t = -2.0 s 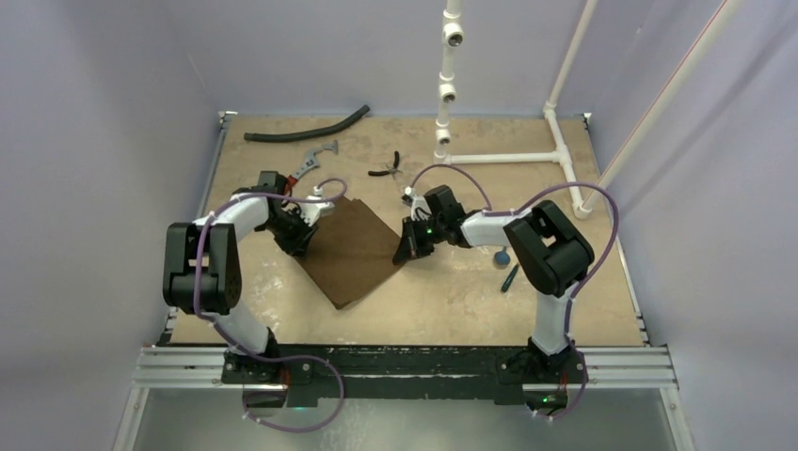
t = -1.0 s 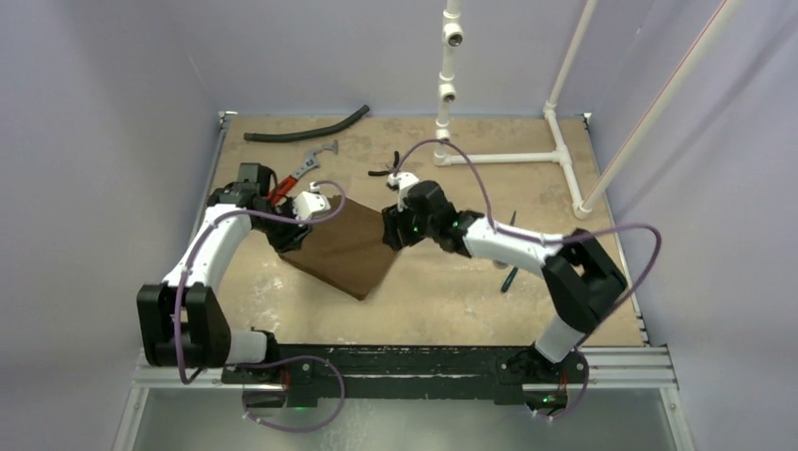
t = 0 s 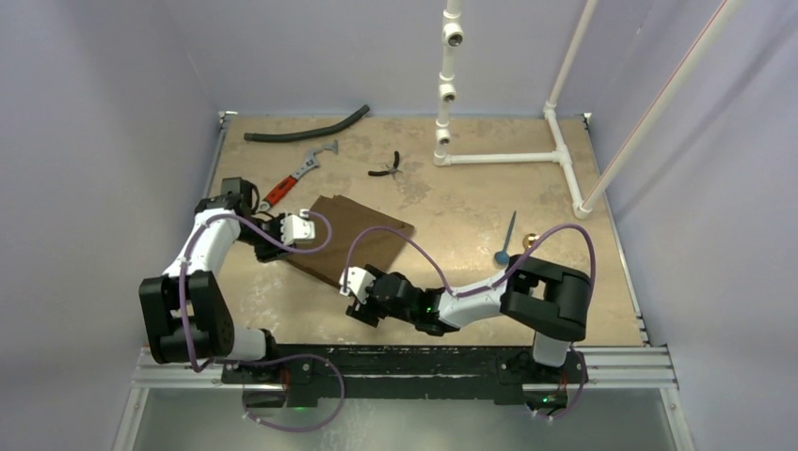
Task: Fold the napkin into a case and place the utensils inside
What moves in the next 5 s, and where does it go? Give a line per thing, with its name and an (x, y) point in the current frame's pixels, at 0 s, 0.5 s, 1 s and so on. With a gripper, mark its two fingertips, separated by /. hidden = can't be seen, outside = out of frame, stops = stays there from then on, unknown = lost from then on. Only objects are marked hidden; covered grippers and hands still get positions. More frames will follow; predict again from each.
robot's left gripper: (288, 243)/(289, 257) (289, 248)/(289, 262) (290, 252)/(288, 266) (300, 257)/(296, 270) (293, 260)/(290, 273) (294, 259)/(290, 272) (295, 261)/(292, 275) (295, 261)/(291, 274) (295, 254)/(293, 264) (297, 258)/(297, 260) (297, 267)/(297, 268)
robot's right gripper: (355, 307)/(365, 282) (361, 302)/(370, 283) (367, 300)/(375, 283) (374, 294)/(385, 272) (359, 304)/(370, 277) (357, 299)/(364, 284) (368, 299)/(379, 281) (359, 294)/(371, 275) (361, 295)/(369, 282) (368, 285)/(368, 284) (370, 284)/(370, 284)

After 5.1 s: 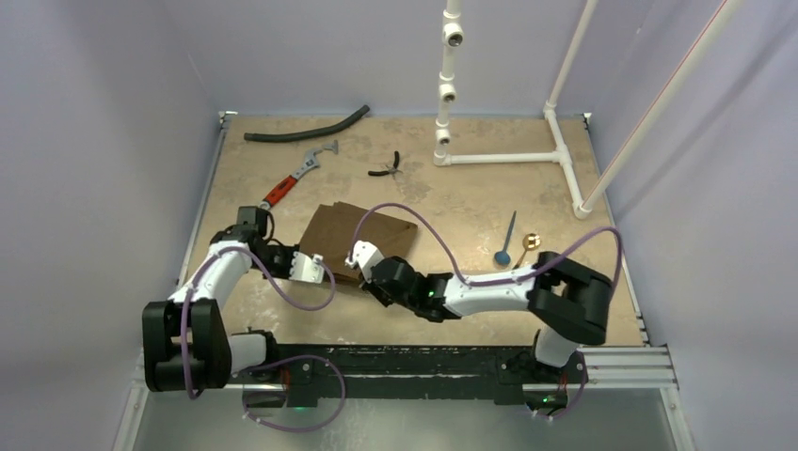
brown cloth napkin: (355, 245) (347, 311) (357, 291) (368, 271) (373, 263) (375, 260) (375, 259) (372, 255) (360, 246) (345, 242) (343, 232)
robot's left gripper: (296, 267)/(295, 268) (293, 261)/(292, 263) (312, 232)/(312, 241) (320, 207)/(327, 221) (333, 232)/(337, 244) (333, 238)/(338, 252) (332, 248)/(335, 256) (333, 251)/(333, 252) (319, 224)/(320, 225) (313, 191)/(313, 192) (324, 198)/(325, 199)
robot's right gripper: (371, 283)/(371, 283) (364, 307)/(364, 307) (385, 237)/(385, 237) (392, 225)/(392, 225) (390, 224)/(390, 224) (384, 211)/(384, 211) (384, 212)/(384, 212) (382, 210)/(382, 210) (381, 207)/(381, 207) (375, 212)/(375, 212) (376, 225)/(376, 225)

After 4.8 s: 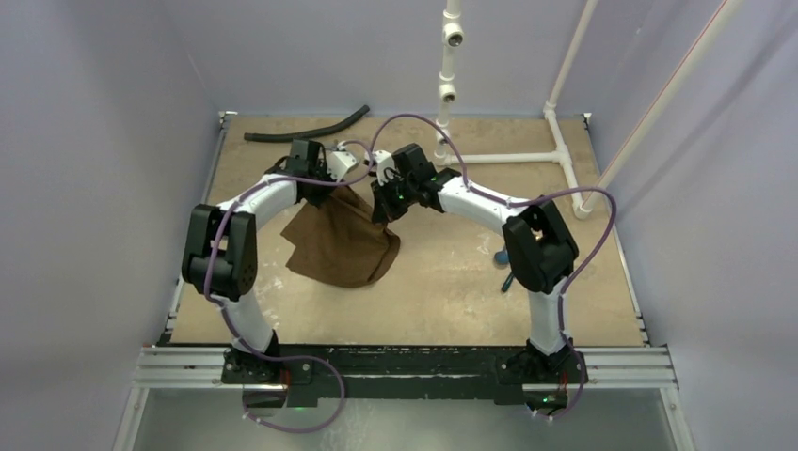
brown cloth napkin: (342, 240) (347, 215) (354, 223) (357, 238) (355, 252) (356, 259) (359, 245) (355, 240) (353, 240) (349, 240) (340, 239)
robot's left gripper: (321, 195)/(322, 196) (314, 177)/(315, 178) (311, 186)/(312, 187) (305, 184)/(306, 185) (288, 199)/(289, 200) (340, 229)/(341, 230) (340, 185)/(345, 189) (334, 183)/(354, 205) (353, 199)/(356, 203) (342, 196)/(343, 197) (332, 198)/(333, 199)
robot's right gripper: (374, 220)/(374, 220) (367, 202)/(367, 202) (353, 214)/(353, 214) (345, 217)/(345, 217) (355, 236)/(355, 236) (397, 242)/(398, 241) (397, 223)/(399, 222) (392, 222)/(395, 221) (388, 222)/(390, 221) (390, 213)/(390, 213) (358, 271)/(358, 271)

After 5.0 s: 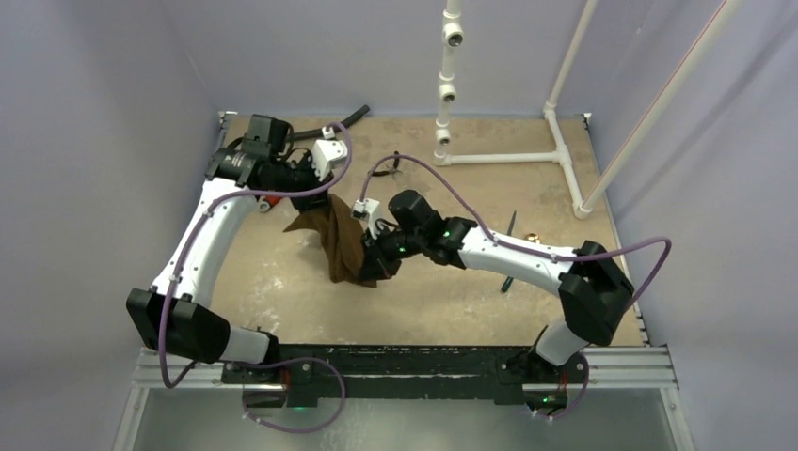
brown cloth napkin: (339, 239) (352, 245) (369, 232) (372, 236) (375, 241) (378, 245) (378, 256) (377, 243) (379, 237) stops
robot's left gripper: (331, 202)/(331, 203) (353, 198)/(354, 199) (377, 189)/(378, 190) (376, 191)/(377, 192) (370, 192)/(371, 193) (360, 204)/(360, 205) (353, 228)/(353, 229) (348, 187)/(356, 198) (342, 171)/(359, 196) (315, 169)/(327, 200) (319, 174)/(329, 208)
robot's right gripper: (359, 275)/(360, 275) (382, 243)/(388, 240) (403, 205)/(431, 201) (375, 220)/(398, 214) (400, 215)/(400, 215) (416, 210)/(416, 210) (414, 221)/(414, 221) (416, 212)/(416, 212) (425, 216)/(432, 214) (378, 259)/(396, 237) (377, 290)/(384, 266)

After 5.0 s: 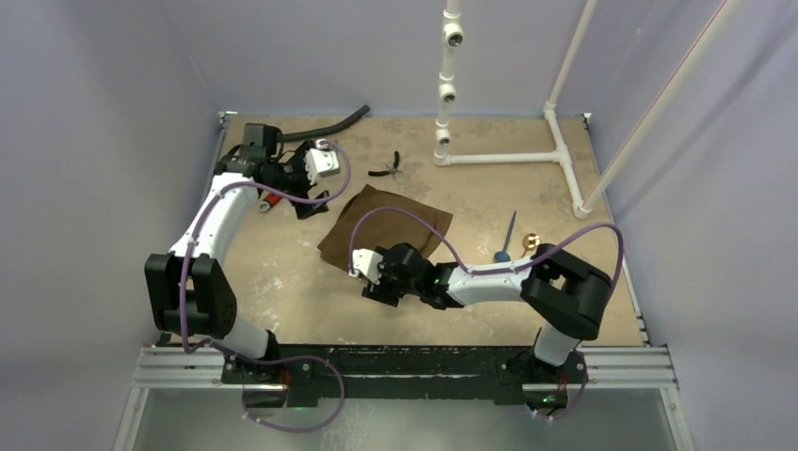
brown cloth napkin: (383, 235) (389, 228) (390, 226) (390, 228) (389, 229) (388, 242) (391, 243) (393, 242) (394, 242) (397, 247) (394, 253)
robot's left gripper: (319, 174)/(329, 208) (333, 210)/(330, 246) (348, 229)/(334, 262) (351, 230)/(345, 242) (352, 240)/(352, 242) (345, 262)/(341, 268) (367, 234)/(356, 268) (371, 250)/(359, 282) (367, 263)/(366, 265) (363, 221)/(357, 248) (346, 254)/(344, 262)
robot's right gripper: (377, 290)/(384, 266) (383, 273)/(389, 261) (386, 269)/(394, 257) (391, 262)/(394, 258) (396, 256)/(397, 255) (392, 269)/(392, 269) (399, 259)/(399, 259) (405, 252)/(405, 252) (411, 247)/(411, 247) (413, 233)/(420, 229) (373, 278)/(389, 260)

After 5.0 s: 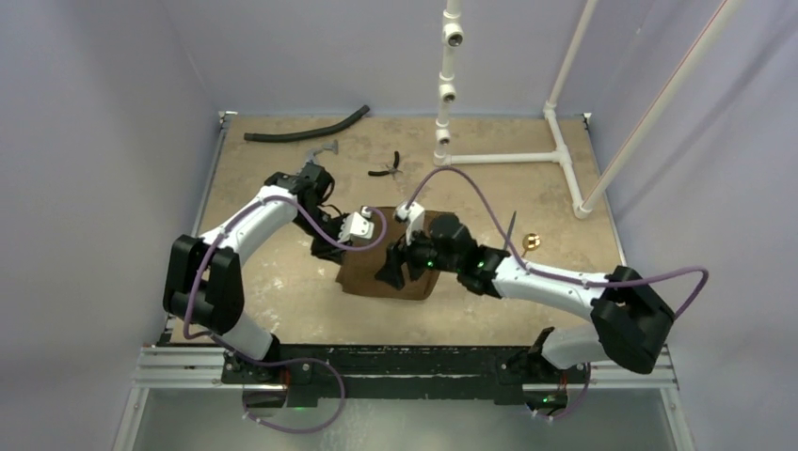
brown cloth napkin: (394, 253) (395, 252) (395, 250) (394, 248) (393, 249) (393, 250) (394, 249) (393, 238) (388, 158) (389, 167) (382, 267)
robot's left gripper: (347, 255)/(345, 262) (321, 202)/(332, 231) (299, 171)/(321, 200) (329, 197)/(342, 224) (365, 206)/(369, 238) (372, 227)/(372, 236) (375, 232)/(375, 234) (358, 228)/(358, 229) (283, 91)/(284, 93) (193, 67)/(196, 70) (286, 163)/(287, 165)
robot's right gripper: (375, 274)/(391, 257) (344, 295)/(357, 278) (357, 276)/(357, 276) (385, 236)/(385, 236) (387, 239)/(387, 239) (385, 240)/(385, 240) (383, 236)/(383, 236) (409, 217)/(409, 217) (477, 124)/(477, 124) (560, 112)/(560, 112) (457, 161)/(457, 161)

